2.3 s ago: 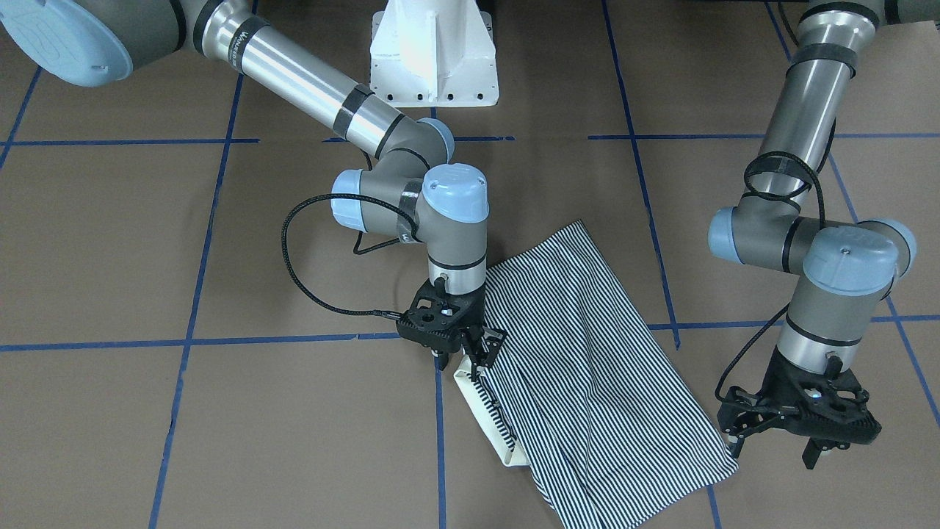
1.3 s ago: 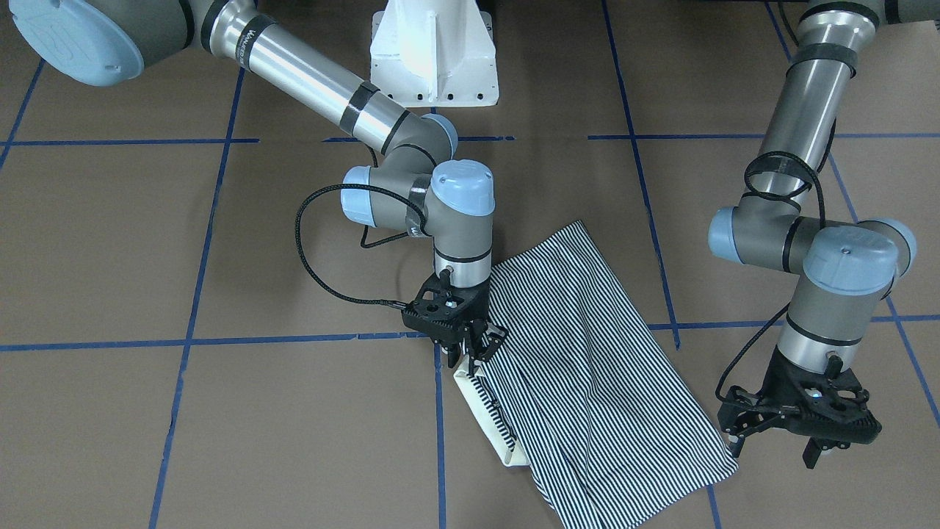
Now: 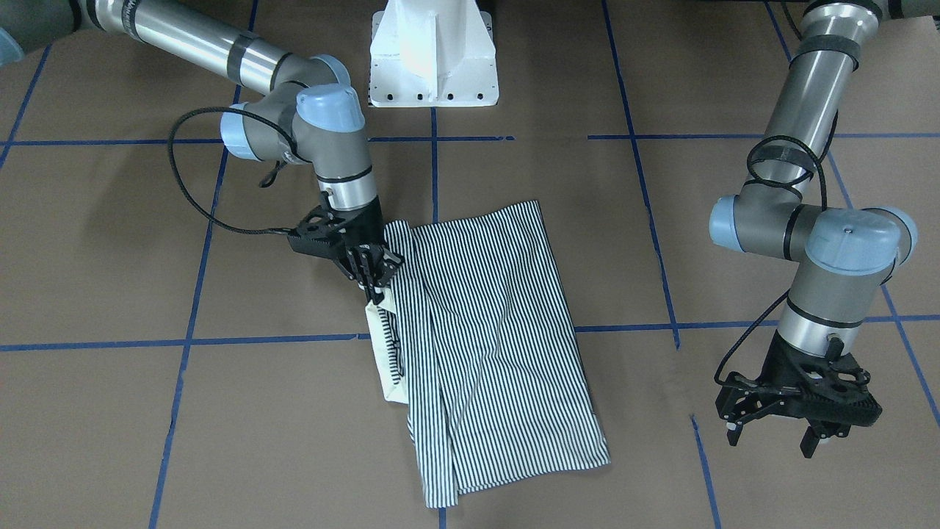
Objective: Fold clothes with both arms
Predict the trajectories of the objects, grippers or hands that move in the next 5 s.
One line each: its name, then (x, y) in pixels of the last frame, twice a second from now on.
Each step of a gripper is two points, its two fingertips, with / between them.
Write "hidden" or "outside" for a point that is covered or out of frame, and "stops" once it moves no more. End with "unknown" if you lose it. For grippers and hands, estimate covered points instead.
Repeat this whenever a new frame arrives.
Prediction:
striped garment: (486, 351) (471, 338) (456, 325) (451, 320) (451, 320) (451, 320) (451, 320) (451, 320) (447, 316) (443, 312) (439, 309)
robot's right gripper: (377, 302)/(375, 301) (356, 263)/(353, 262) (365, 250)/(337, 247) (398, 215)/(346, 215) (411, 193)/(367, 201) (404, 190)/(379, 198) (399, 190)/(383, 195) (393, 193)/(392, 193) (388, 195)/(387, 195) (340, 195)/(339, 195) (332, 189)/(324, 190)

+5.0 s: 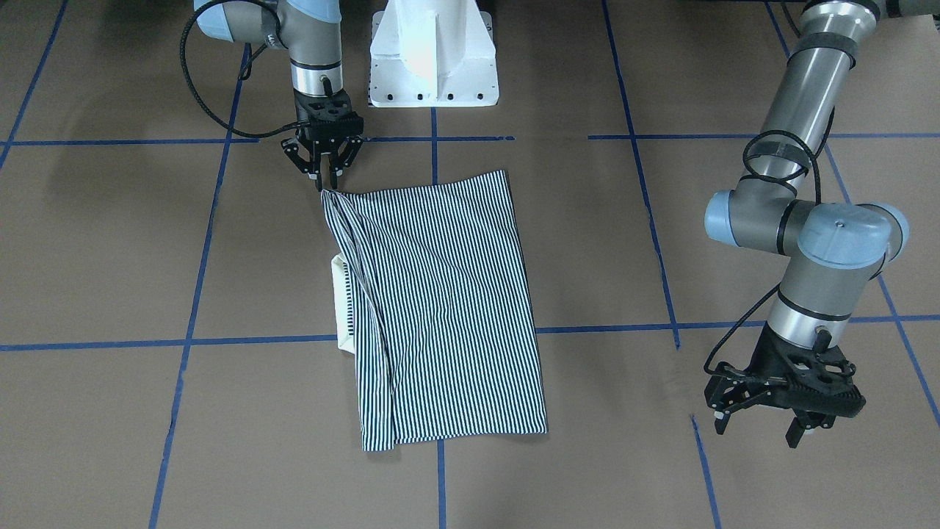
robot's right gripper: (331, 189)/(325, 190) (360, 182)/(315, 190) (380, 223)/(328, 233) (374, 235)/(323, 245) (369, 236)/(319, 246) (368, 238)/(319, 247) (366, 237)/(317, 247) (331, 253)/(281, 263) (311, 261)/(258, 273) (370, 243)/(318, 256) (380, 227)/(347, 236)

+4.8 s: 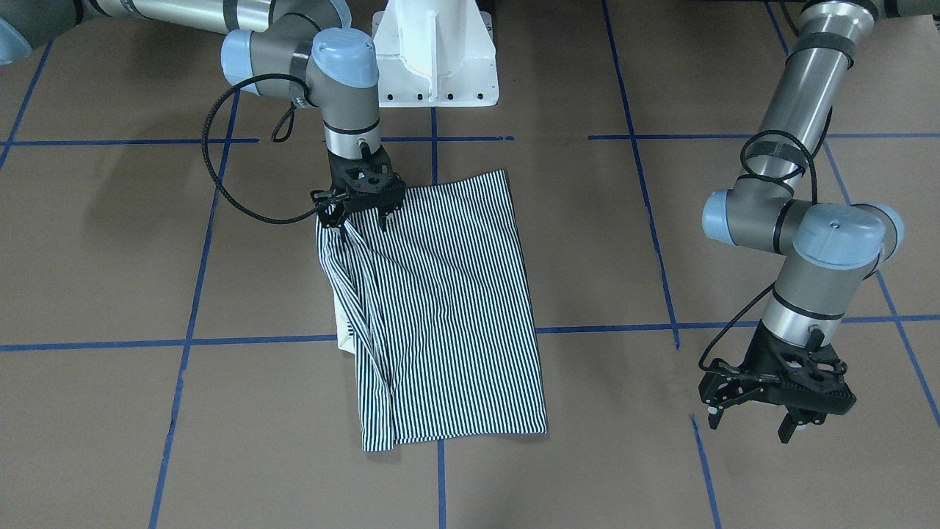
robot's left gripper: (778, 438)/(713, 425) (778, 438)/(713, 425) (778, 438)/(713, 424) (777, 438)/(712, 424) (776, 438)/(711, 424) (775, 437)/(710, 424) (771, 436)/(706, 422) (758, 431)/(695, 416) stops
robot's right gripper: (383, 229)/(342, 240) (369, 230)/(352, 235) (361, 233)/(351, 236) (351, 236)/(351, 236) (312, 228)/(312, 228) (322, 224)/(299, 229) (357, 245)/(304, 256) (371, 292)/(317, 301) (351, 308)/(297, 319) (318, 320)/(262, 331) (274, 336)/(215, 349)

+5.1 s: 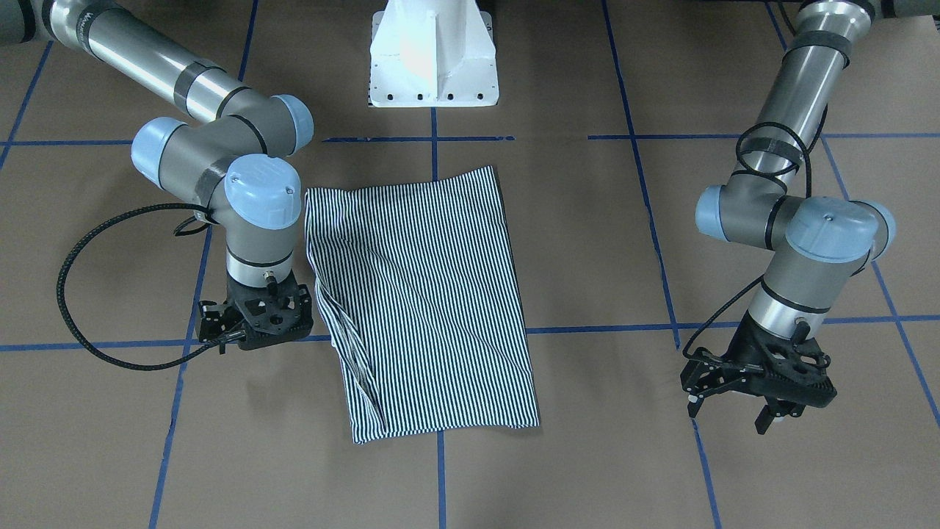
robot's left gripper: (755, 429)/(692, 413) (754, 430)/(692, 414) (753, 429)/(690, 413) (750, 427)/(688, 410) (750, 427)/(688, 410) (750, 427)/(688, 410) (747, 424)/(686, 407) (678, 362)/(623, 346) (574, 257)/(529, 242) (512, 180)/(474, 176) (494, 178)/(478, 179)
robot's right gripper: (283, 336)/(224, 349) (366, 339)/(307, 349) (388, 327)/(333, 336) (370, 329)/(316, 338) (348, 339)/(293, 349) (296, 359)/(237, 371) (278, 367)/(216, 381) (304, 311)/(242, 325) (341, 260)/(287, 269) (352, 243)/(301, 252) (351, 242)/(301, 251)

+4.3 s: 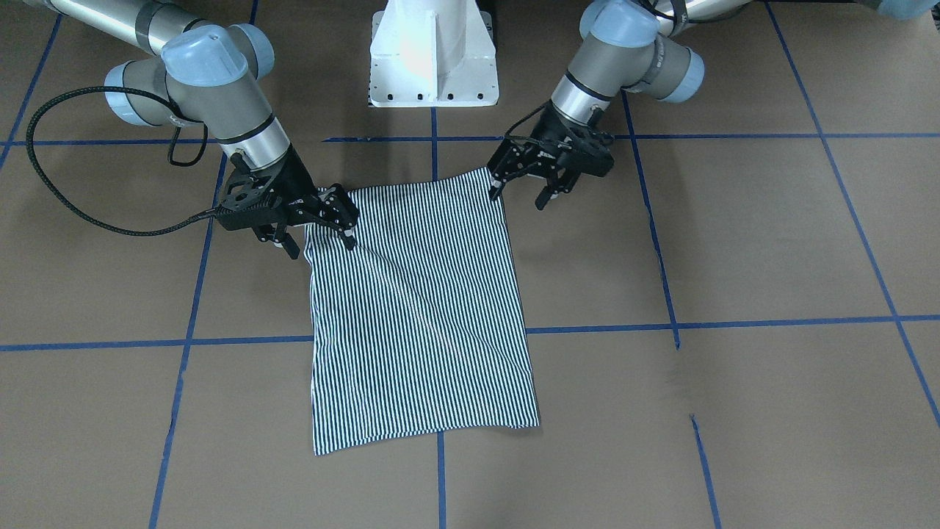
robot's left gripper: (536, 211)/(494, 202) (501, 174)/(473, 174) (494, 181)/(479, 183) (498, 184)/(483, 185) (496, 183)/(480, 184) (494, 183)/(481, 184) (486, 179)/(480, 179) (481, 177)/(480, 177) (479, 177)/(478, 177) stops
robot's right gripper: (351, 249)/(299, 257) (352, 242)/(301, 251) (351, 242)/(301, 251) (351, 242)/(301, 251) (351, 242)/(301, 251) (351, 242)/(301, 251) (350, 243)/(300, 251) (351, 243)/(302, 247) (367, 207)/(329, 198) (368, 192)/(341, 181) (374, 204)/(348, 191)

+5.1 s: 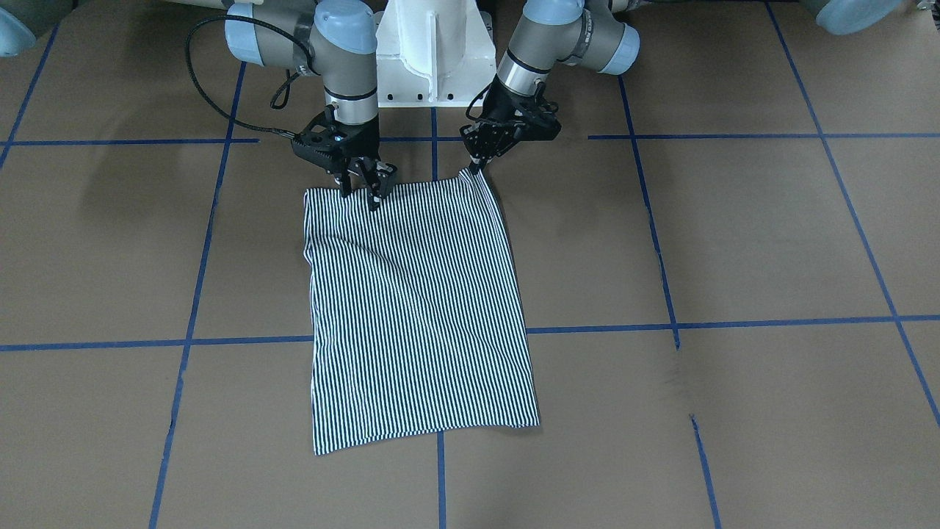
striped garment: (416, 310) (416, 310) (416, 310) (416, 310) (416, 310) (417, 309) (421, 300) (428, 243) (433, 216) (435, 238) (437, 261)
robot's left gripper: (474, 174)/(473, 174) (474, 174)/(472, 174) (473, 174)/(472, 174) (473, 174)/(472, 174) (473, 174)/(472, 174) (473, 173)/(472, 173) (470, 152)/(468, 151) (480, 69)/(479, 69) (496, 94)/(495, 94) (524, 167)/(523, 167) (527, 211)/(525, 211)
robot's right gripper: (375, 208)/(348, 196) (369, 217)/(344, 204) (365, 220)/(343, 209) (362, 220)/(349, 213) (364, 218)/(355, 214) (361, 216)/(359, 215) (369, 202)/(367, 201) (366, 133)/(365, 132) (371, 140)/(369, 139) (392, 198)/(390, 197) (396, 253)/(394, 252)

